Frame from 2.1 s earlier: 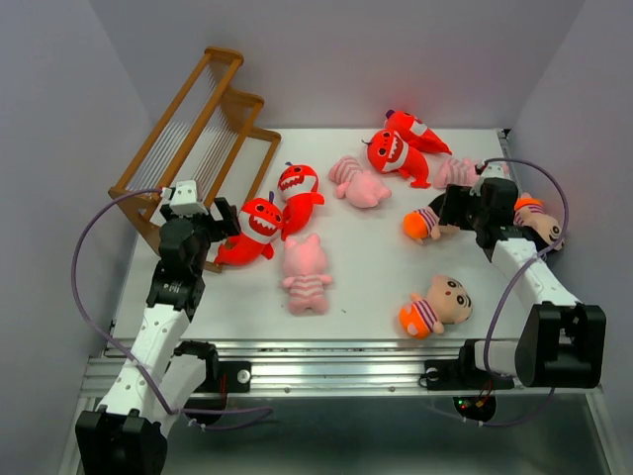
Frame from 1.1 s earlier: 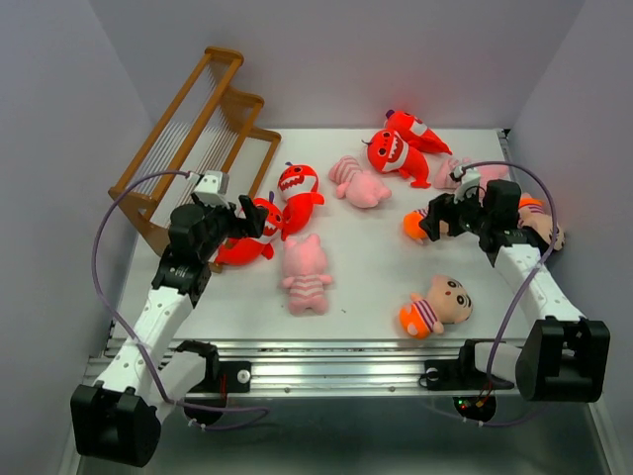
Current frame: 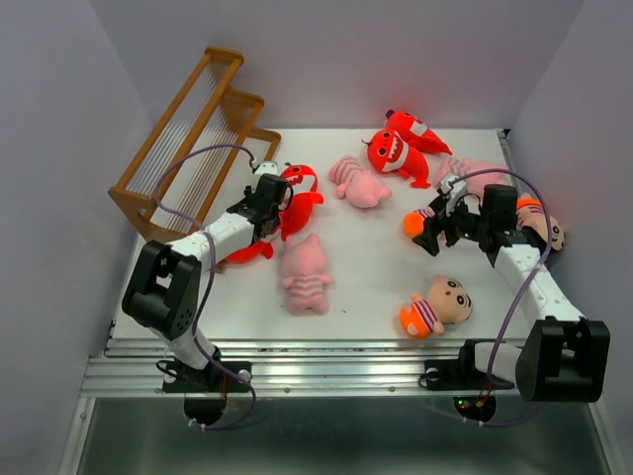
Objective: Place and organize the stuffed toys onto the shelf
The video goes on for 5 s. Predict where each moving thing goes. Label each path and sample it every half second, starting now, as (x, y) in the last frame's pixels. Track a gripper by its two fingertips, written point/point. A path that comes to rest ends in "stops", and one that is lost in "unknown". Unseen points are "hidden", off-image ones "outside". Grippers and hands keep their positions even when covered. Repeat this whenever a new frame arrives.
red shark plush: (251, 234) (270, 220) (311, 210) (325, 202) (330, 200) (334, 201) (335, 194) (335, 188) (336, 189) (326, 192) (299, 185)
robot's left gripper: (257, 215)/(266, 215) (267, 203)/(267, 203) (298, 193)/(298, 193) (315, 187)/(315, 187) (316, 187)/(316, 187) (299, 201)/(321, 192) (301, 228)/(324, 242) (311, 229)/(331, 243) (318, 228)/(336, 239) (332, 231)/(332, 231) (309, 211)/(309, 211)
robot's right gripper: (412, 238)/(432, 217) (404, 240)/(420, 221) (357, 228)/(365, 212) (334, 217)/(345, 210) (334, 215)/(334, 215) (344, 218)/(344, 218) (351, 206)/(351, 205) (345, 201)/(345, 201) (344, 205)/(344, 205) (344, 205)/(344, 205) (353, 205)/(368, 190)

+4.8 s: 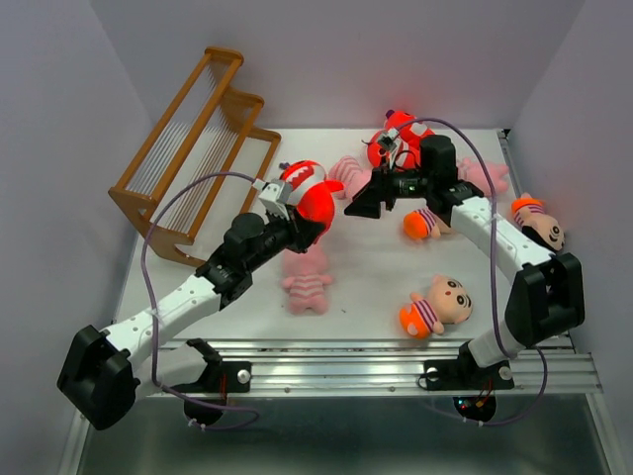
red shark plush: (309, 196) (285, 168) (276, 151) (278, 142) (269, 139) (259, 137) (251, 137) (245, 135) stops
robot's left gripper: (323, 224)/(323, 224) (303, 182)/(303, 182) (305, 163)/(305, 163) (307, 151)/(307, 151) (297, 147)/(297, 147) (285, 143)/(285, 143) (276, 150)/(276, 150) (269, 149)/(269, 149) (266, 151)/(267, 151) (261, 154)/(281, 148) (266, 153)/(288, 147)
robot's right gripper: (344, 210)/(352, 198) (374, 205)/(394, 188) (385, 221)/(405, 208) stops

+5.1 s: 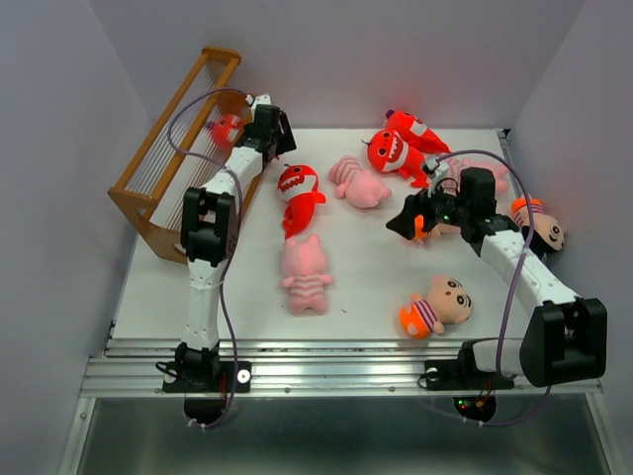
red shark plush: (301, 199) (301, 199) (301, 199) (301, 199) (312, 199) (351, 204) (382, 210) (389, 219) (393, 217) (401, 208) (406, 202)
robot's left gripper: (268, 150)/(290, 144) (280, 145)/(303, 140) (291, 163)/(315, 162) (290, 177)/(306, 175) (314, 178)/(314, 178) (344, 181)/(344, 181) (368, 187)/(368, 187) (377, 195)/(377, 195) (355, 194)/(383, 185) (386, 219)/(409, 225) (399, 239)/(422, 241)
robot's right gripper: (386, 223)/(405, 208) (385, 229)/(402, 212) (385, 230)/(402, 211) (385, 230)/(401, 211) (383, 233)/(397, 213) (381, 235)/(393, 218) (383, 222)/(402, 210) (391, 219)/(394, 218) (402, 212)/(402, 212) (417, 207)/(417, 207) (416, 204)/(416, 204)

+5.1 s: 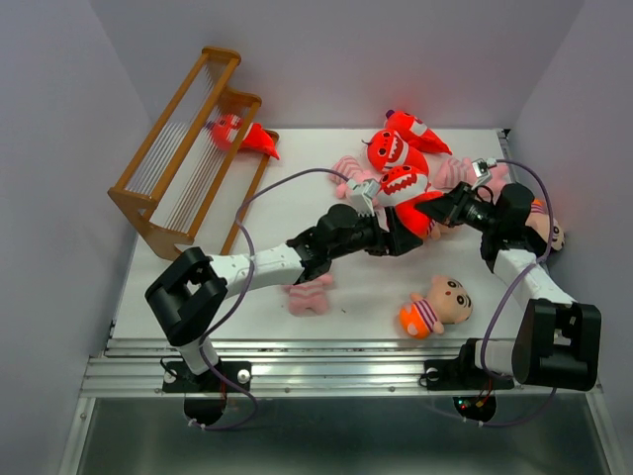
red shark plush: (408, 201) (408, 200) (408, 200) (405, 203) (373, 198) (318, 184) (275, 171) (265, 169) (253, 163) (242, 160) (237, 157)
robot's left gripper: (399, 239)/(422, 241) (400, 227)/(422, 227) (406, 225)/(419, 224) (415, 226)/(415, 226) (393, 215)/(393, 215) (330, 195)/(330, 195) (303, 184)/(303, 184) (291, 181)/(291, 181) (274, 174)/(274, 174) (262, 173)/(262, 173) (256, 166)/(256, 166)

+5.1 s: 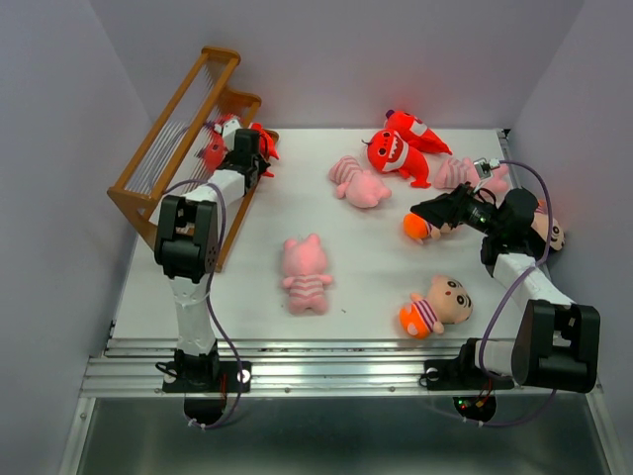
red shark plush: (236, 156) (236, 156) (236, 162) (237, 167) (237, 169) (238, 175) (241, 175) (241, 175) (240, 175) (239, 173) (237, 163)
robot's left gripper: (257, 165)/(257, 165) (258, 164)/(258, 164) (255, 174)/(266, 167) (251, 180)/(267, 172) (256, 179)/(274, 172) (268, 186)/(287, 181) (267, 190)/(284, 183) (262, 189)/(279, 181) (264, 186)/(268, 184) (264, 186)/(264, 186) (260, 184)/(260, 184)

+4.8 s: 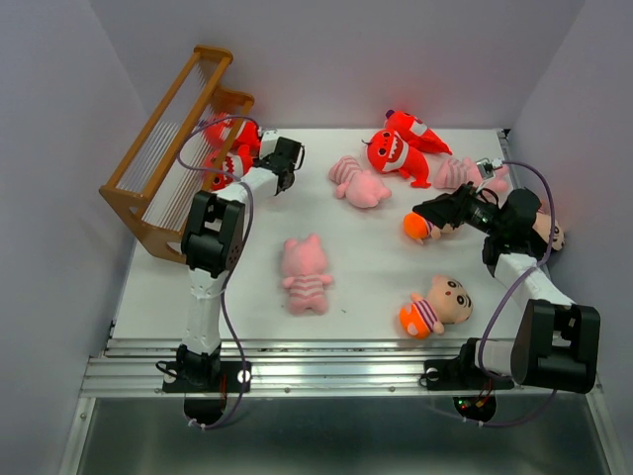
red shark plush: (237, 171) (236, 150) (226, 153) (226, 158) (226, 159) (217, 155) (217, 157) (214, 161) stops
robot's left gripper: (263, 183)/(263, 183) (257, 172)/(257, 172) (250, 173)/(250, 173) (250, 184)/(250, 184) (247, 183)/(247, 183) (240, 174)/(240, 174) (241, 173)/(243, 173) (235, 180)/(259, 179) (251, 170)/(277, 169) (272, 135)/(296, 132) (258, 143)/(279, 138)

